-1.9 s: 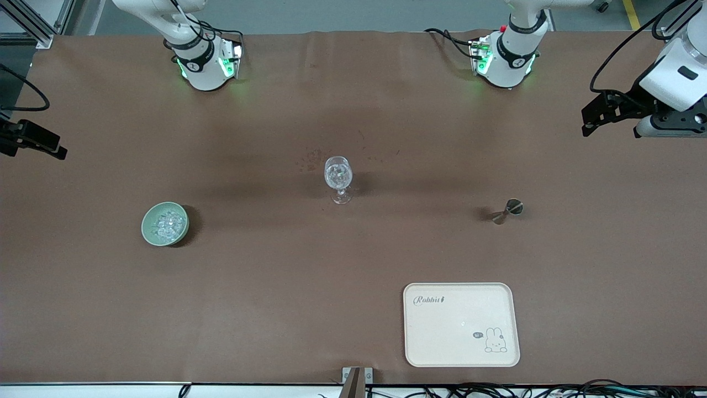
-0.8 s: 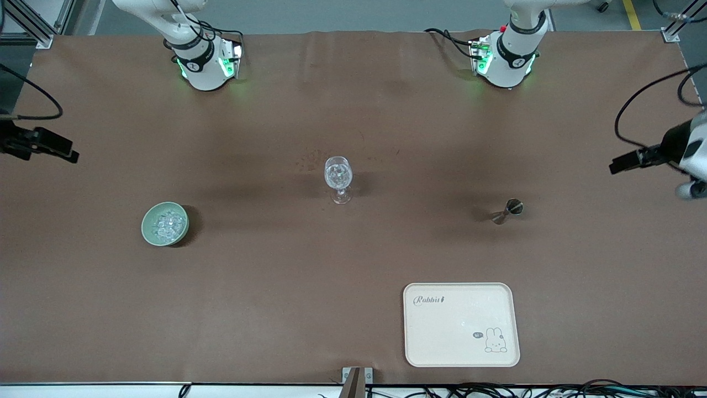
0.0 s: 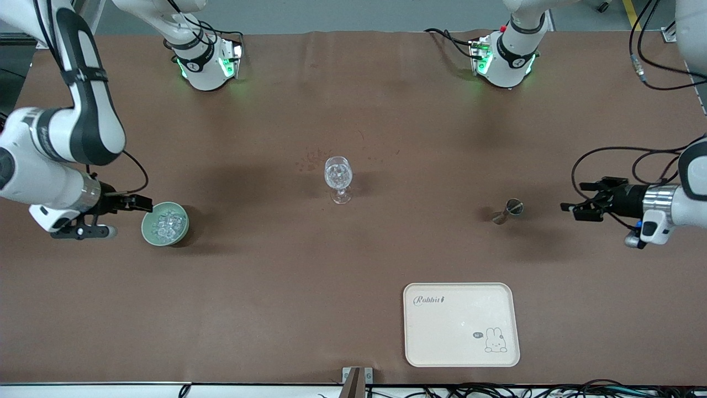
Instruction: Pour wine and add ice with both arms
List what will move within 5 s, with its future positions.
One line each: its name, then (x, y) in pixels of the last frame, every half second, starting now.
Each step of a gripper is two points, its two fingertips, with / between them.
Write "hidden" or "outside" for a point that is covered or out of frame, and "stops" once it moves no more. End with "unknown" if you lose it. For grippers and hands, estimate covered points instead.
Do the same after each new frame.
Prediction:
metal jigger: (509, 211) (509, 211) (509, 211) (509, 211) (509, 211) (509, 211) (509, 211) (506, 211) (495, 212) (442, 211) (371, 185)
clear ice cube: (170, 223) (170, 223) (170, 223) (170, 223) (170, 223) (170, 223) (170, 223) (151, 223) (115, 214) (69, 180) (46, 167)
robot's left gripper: (564, 205)/(582, 187) (533, 218)/(542, 195) (518, 225)/(523, 200) (507, 224)/(512, 202) (503, 224)/(507, 203) (498, 222)/(503, 203) (499, 222)/(503, 204) (499, 216)/(500, 210) (487, 216)/(489, 209) (431, 216)/(433, 209) (369, 192)/(372, 185)
robot's right gripper: (115, 209)/(148, 208) (135, 223)/(165, 220) (148, 223)/(168, 222) (152, 222)/(170, 220) (154, 222)/(171, 220) (156, 222)/(170, 221) (160, 222)/(167, 221) (142, 222)/(149, 221) (108, 211)/(117, 212) (60, 173)/(70, 174) (37, 160)/(48, 161)

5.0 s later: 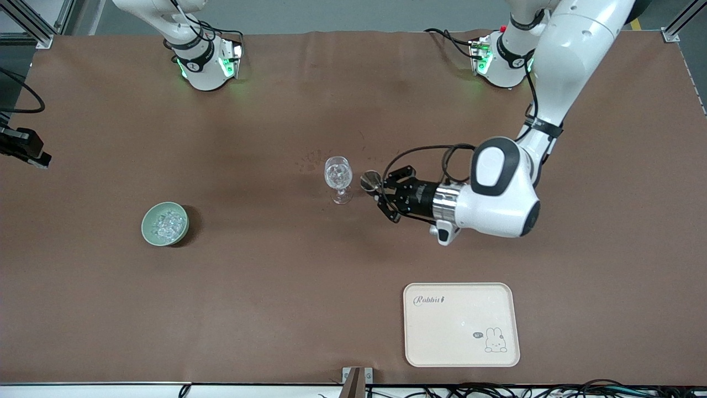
metal jigger: (370, 185) (360, 175) (350, 165) (349, 162) (354, 166) (358, 171) (363, 176) (361, 178) (360, 181) (373, 198) (386, 215)
clear ice cube: (45, 167) (45, 167) (45, 167) (45, 167) (45, 167) (45, 167) (45, 167) (45, 167) (49, 167) (65, 166) (81, 165)
robot's left gripper: (369, 192)/(372, 184) (362, 174)/(364, 166) (358, 166)/(359, 158) (360, 168)/(362, 160) (366, 176)/(368, 169) (363, 179)/(366, 172) (363, 181)/(366, 175) (360, 182)/(364, 176) (354, 180)/(359, 175) (351, 179)/(356, 174) (368, 192)/(371, 186)

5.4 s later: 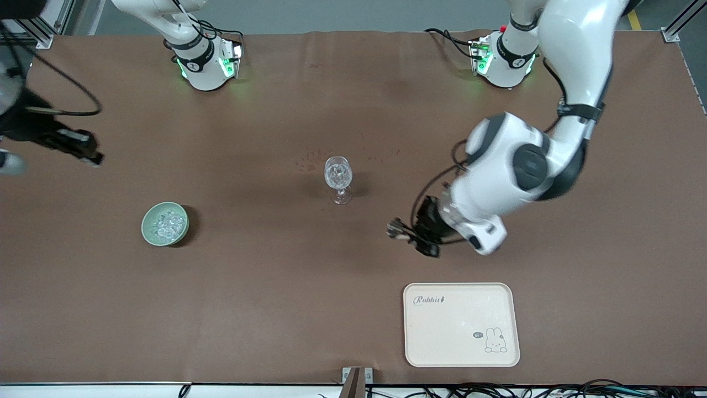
metal jigger: (397, 229) (466, 275) (495, 301) (494, 310) stops
clear ice cube: (95, 165) (226, 164) (315, 169) (345, 170) (346, 170) (345, 170) (345, 170) (343, 172) stops
robot's left gripper: (410, 241)/(410, 233) (476, 288)/(473, 279) (488, 309)/(485, 301) (486, 317)/(483, 310) (490, 318)/(486, 309) (490, 319)/(484, 305) (526, 326)/(518, 294) (535, 302)/(549, 275) (541, 271)/(574, 258) (561, 236)/(604, 229) (603, 190)/(657, 188)
robot's right gripper: (90, 158)/(100, 160) (232, 160)/(241, 162) (310, 162)/(318, 165) (332, 165)/(340, 167) (332, 163)/(339, 166) (331, 164)/(338, 167) (330, 164)/(338, 167) (329, 164)/(338, 167) (326, 164)/(340, 169) (282, 173)/(315, 187) (147, 167)/(189, 183)

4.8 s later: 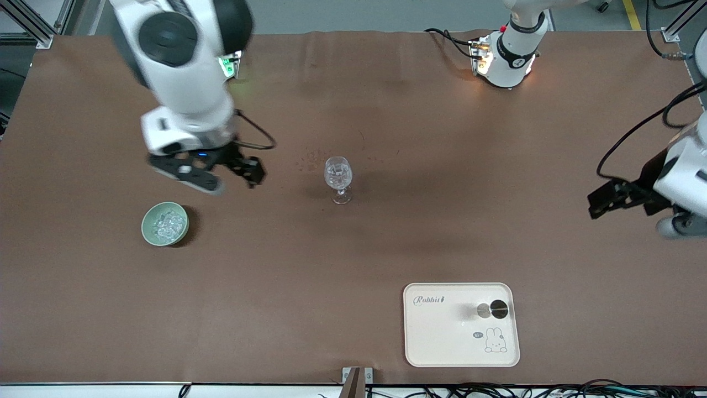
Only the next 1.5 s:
robot's left gripper: (592, 214)/(643, 211) (601, 159)/(653, 155) (592, 117)/(642, 114) (584, 114)/(632, 112)
robot's right gripper: (212, 168)/(250, 184) (70, 156)/(117, 169) (7, 137)/(57, 144) (10, 142)/(59, 149)

